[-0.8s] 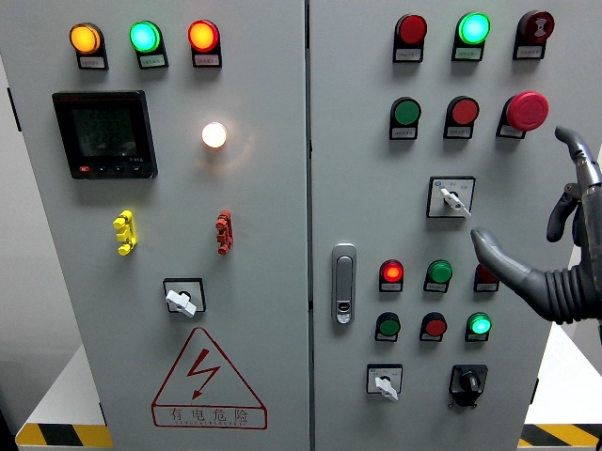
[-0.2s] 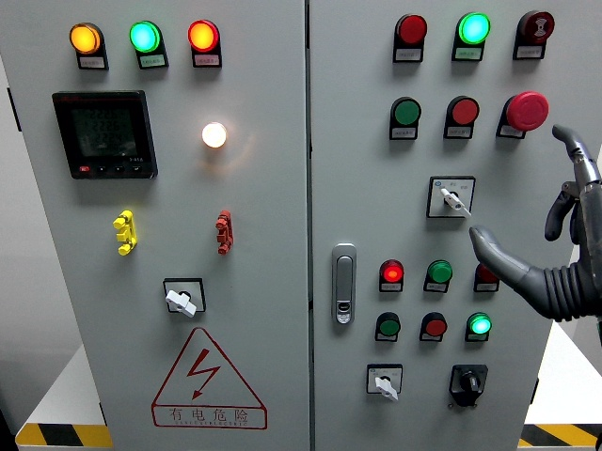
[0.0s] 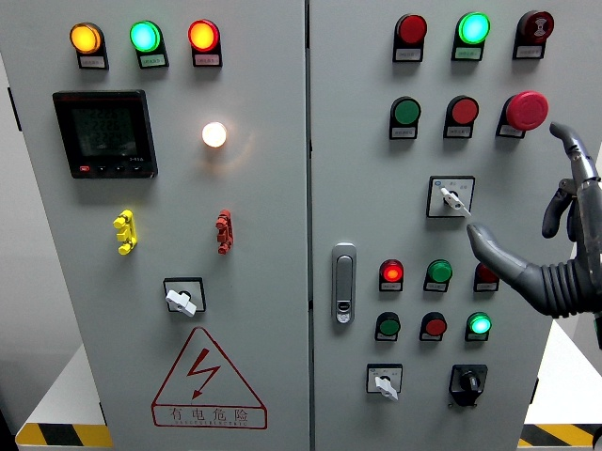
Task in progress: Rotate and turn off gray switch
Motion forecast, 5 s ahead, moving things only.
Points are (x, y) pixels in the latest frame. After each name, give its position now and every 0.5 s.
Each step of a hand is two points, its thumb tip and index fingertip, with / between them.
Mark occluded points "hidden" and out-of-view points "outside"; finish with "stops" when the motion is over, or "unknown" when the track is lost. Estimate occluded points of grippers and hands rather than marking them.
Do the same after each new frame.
gray robot hand: (470, 226)/(552, 127) (462, 218)/(516, 166) (447, 224)/(492, 207) (434, 224)/(477, 213) (427, 221)/(471, 212) (423, 219)/(468, 209) (421, 218)/(466, 208) (424, 211)/(464, 208) (431, 203)/(462, 208) (438, 198)/(461, 209) (445, 195)/(463, 213)

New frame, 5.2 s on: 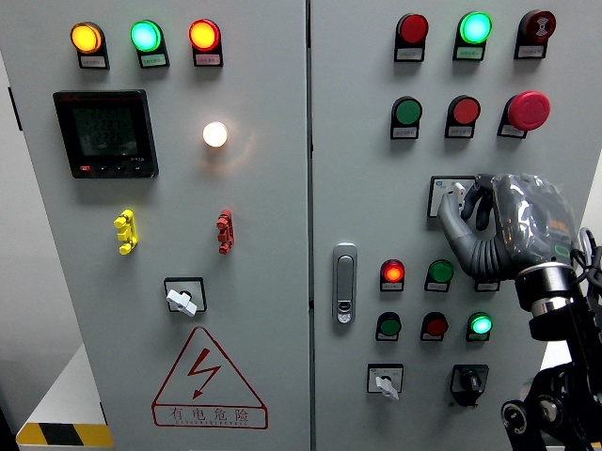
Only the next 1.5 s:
gray robot hand: (447, 195)/(465, 215) (473, 181)/(479, 191) (479, 192)/(501, 172) (478, 221)/(540, 146)

